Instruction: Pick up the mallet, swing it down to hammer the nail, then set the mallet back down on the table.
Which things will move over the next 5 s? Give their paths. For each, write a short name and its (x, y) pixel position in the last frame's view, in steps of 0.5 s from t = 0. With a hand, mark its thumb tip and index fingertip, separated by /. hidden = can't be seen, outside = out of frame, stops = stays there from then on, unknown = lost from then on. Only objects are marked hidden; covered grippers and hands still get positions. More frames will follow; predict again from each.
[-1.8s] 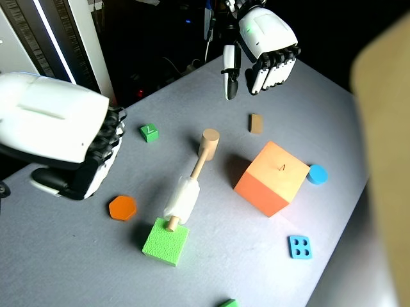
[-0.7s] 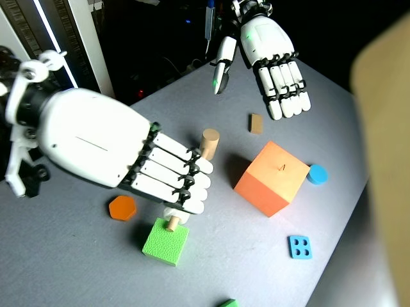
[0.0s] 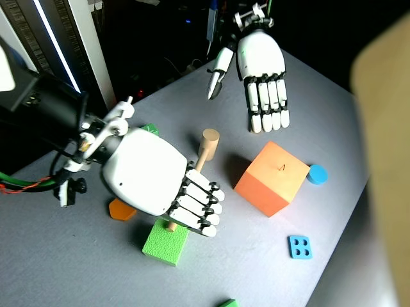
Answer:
wooden mallet with white grip: (190, 181) (190, 181) (190, 181) (190, 181) (192, 181) (193, 180) (178, 179) (149, 181) (170, 181) (221, 182) (260, 190)
left robot hand: (170, 176)/(224, 196) (174, 179)/(227, 197) (178, 181)/(229, 197) (182, 182)/(228, 197) (184, 182)/(217, 192) (187, 182)/(206, 188) (174, 178)/(190, 183) (152, 177)/(171, 185) (179, 175)/(206, 190) (232, 176)/(262, 194) (269, 185)/(295, 198)
right robot hand: (209, 99)/(256, 132) (210, 110)/(257, 143) (215, 116)/(263, 149) (218, 121)/(267, 153) (218, 122)/(266, 154) (218, 123)/(265, 155) (218, 124)/(266, 155) stops

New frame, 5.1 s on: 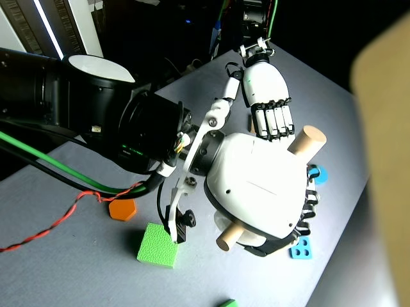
wooden mallet with white grip: (268, 191) (238, 204) (221, 199) (157, 170) (154, 170) (174, 166) (175, 164) (176, 161) stops
left robot hand: (277, 187)/(301, 198) (245, 197)/(268, 214) (232, 195)/(265, 215) (176, 166)/(208, 181) (164, 166)/(191, 178) (180, 162)/(201, 172) (181, 159)/(205, 171) (183, 155)/(209, 169) (178, 152)/(206, 166) (148, 149)/(170, 157) (118, 146)/(135, 149)
right robot hand: (219, 126)/(266, 156) (220, 127)/(266, 156) (220, 127)/(266, 157) (223, 125)/(268, 158) (226, 115)/(274, 149) (224, 102)/(272, 138) (220, 101)/(268, 138) (217, 100)/(263, 137) (214, 100)/(258, 135) (217, 103)/(249, 124) (220, 106)/(240, 113)

